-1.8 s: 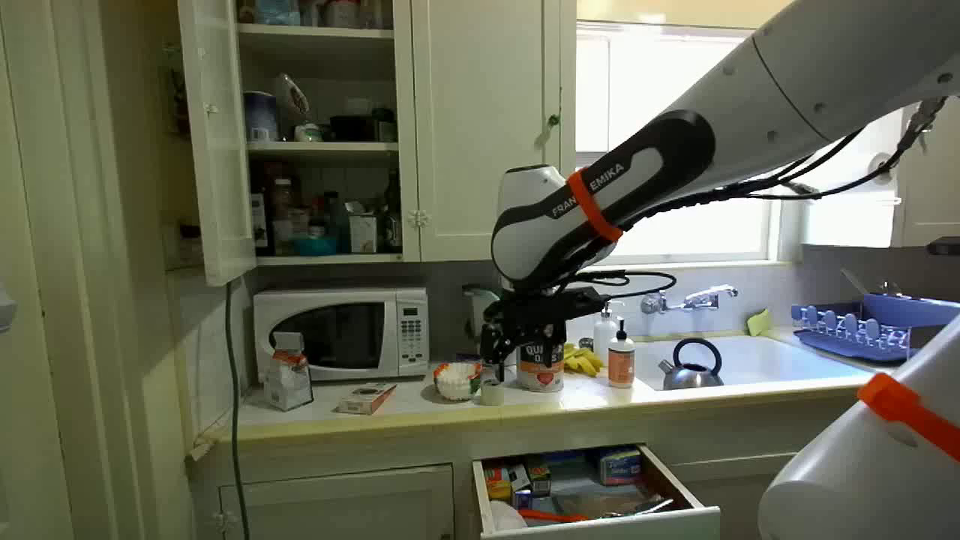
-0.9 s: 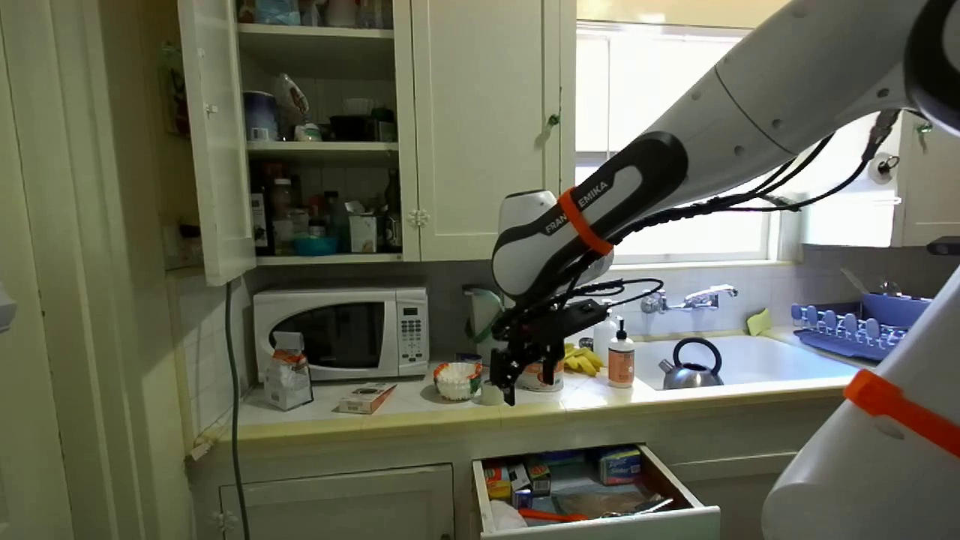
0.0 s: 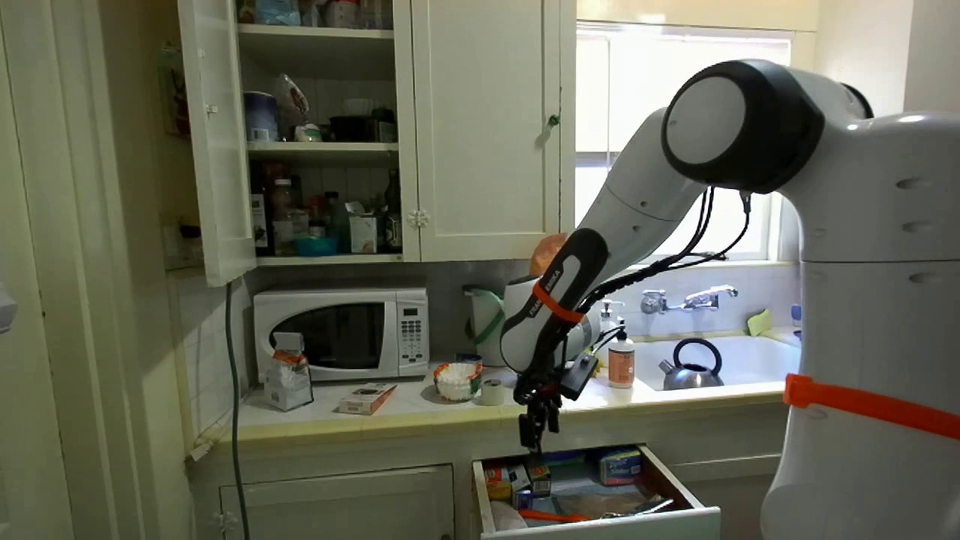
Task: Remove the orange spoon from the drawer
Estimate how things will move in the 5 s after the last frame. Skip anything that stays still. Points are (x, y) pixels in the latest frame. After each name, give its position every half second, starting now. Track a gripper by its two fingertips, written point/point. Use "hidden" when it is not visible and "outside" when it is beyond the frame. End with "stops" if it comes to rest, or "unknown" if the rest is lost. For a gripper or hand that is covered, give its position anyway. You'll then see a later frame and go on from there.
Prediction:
gripper: (553, 432)/(538, 458) (553, 433)/(538, 459) (559, 449)/(542, 475) (555, 469)/(536, 496) (558, 491)/(542, 516) (553, 503)/(544, 518) (550, 507)/(542, 522) (547, 511)/(543, 520) (544, 511)/(542, 514) stops

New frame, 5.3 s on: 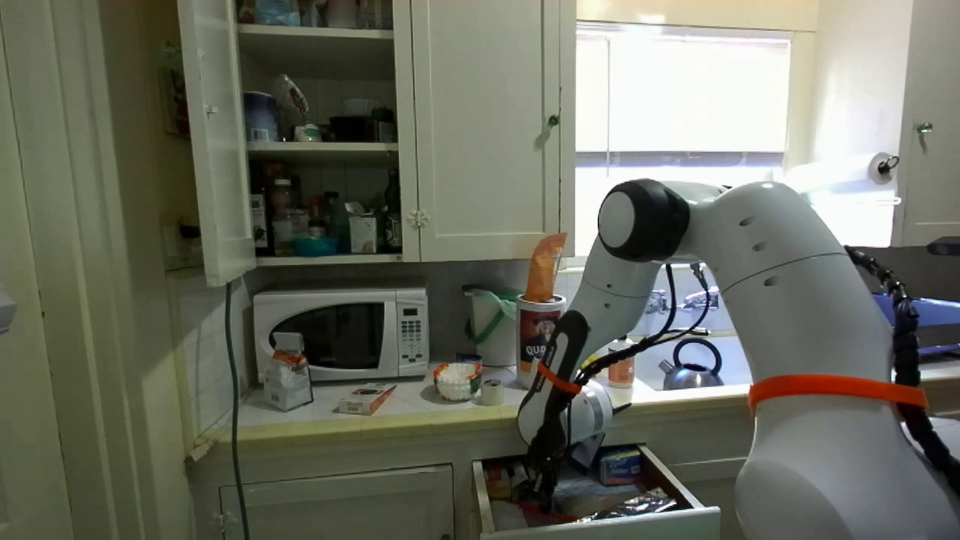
orange spoon: (547, 515) (550, 519) (546, 513) (548, 505) (550, 496) (546, 482) (542, 461) (541, 431) (539, 395) (537, 358) (533, 356)
gripper: (546, 510)/(545, 512) (552, 515)/(549, 521) (547, 509)/(546, 511) (545, 506)/(544, 508) (548, 495)/(547, 498) (543, 479)/(542, 482) (533, 460)/(532, 462) (536, 424)/(535, 426) (542, 369)/(541, 371) (534, 346)/(532, 348) (528, 351)/(527, 353)

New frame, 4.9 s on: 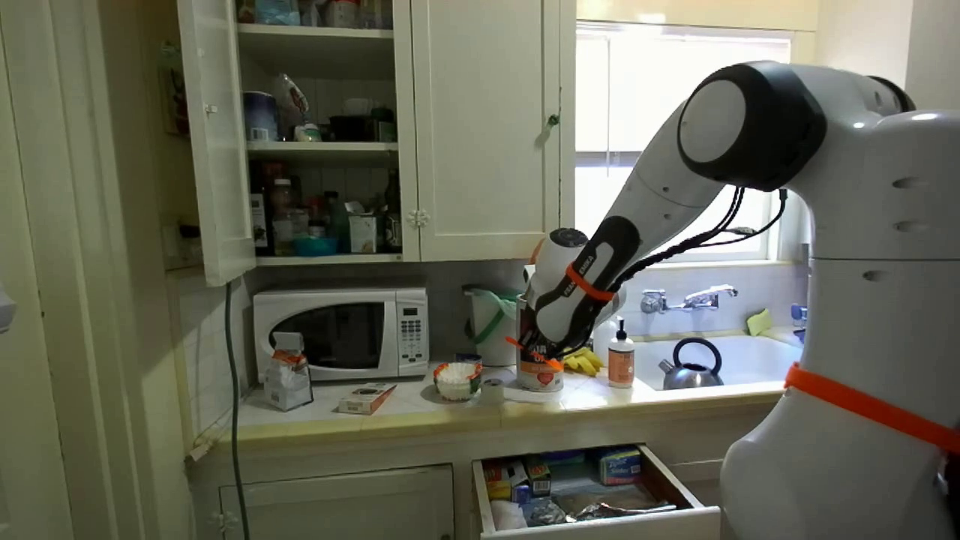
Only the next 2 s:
orange spoon: (534, 354) (523, 368) (516, 391) stops
gripper: (529, 350)/(528, 352) (518, 364)/(516, 366) (512, 363)/(502, 375) (530, 369)/(509, 390) (581, 389)/(556, 407)

